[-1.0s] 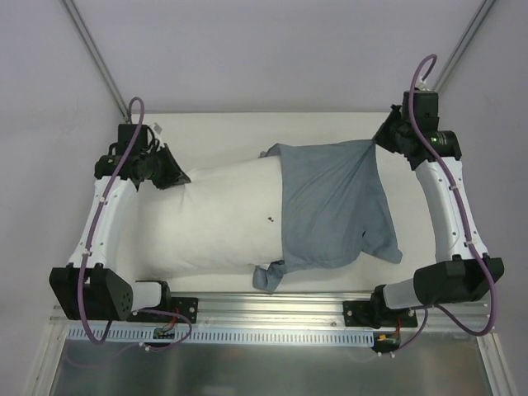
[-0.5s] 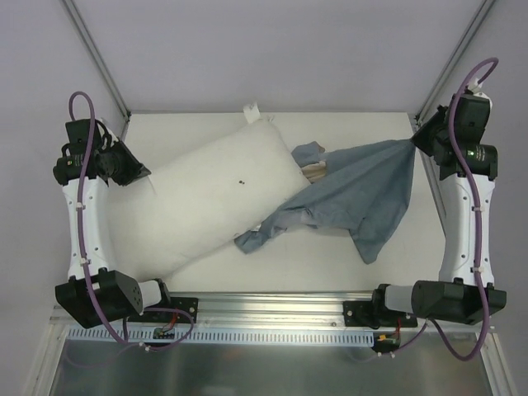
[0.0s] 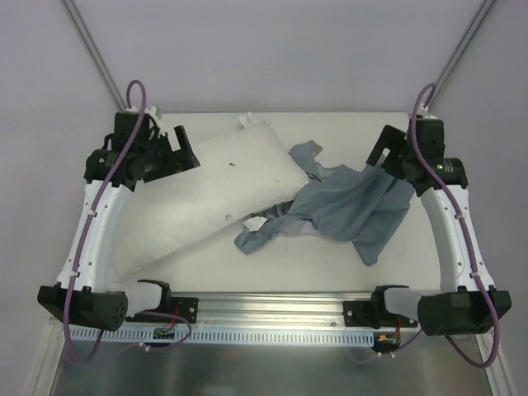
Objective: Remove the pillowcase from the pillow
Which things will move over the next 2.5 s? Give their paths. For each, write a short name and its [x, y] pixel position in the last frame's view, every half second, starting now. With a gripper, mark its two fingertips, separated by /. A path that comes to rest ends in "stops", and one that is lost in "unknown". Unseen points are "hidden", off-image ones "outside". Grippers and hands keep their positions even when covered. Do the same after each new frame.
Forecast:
white pillow: [196, 196] [200, 194] [176, 178] [164, 173] [167, 183] [167, 183]
blue-grey pillowcase: [342, 204] [346, 205] [344, 193] [363, 188] stops
robot's left gripper: [168, 172]/[198, 162] [204, 198]/[228, 197] [184, 171]/[184, 171] [162, 154]/[163, 153] [166, 153]/[190, 136] [179, 145]/[206, 137]
robot's right gripper: [370, 159]/[399, 171] [326, 204]/[348, 207] [377, 177]/[377, 177] [410, 148]/[410, 148] [377, 153]/[403, 167] [407, 141]/[439, 158]

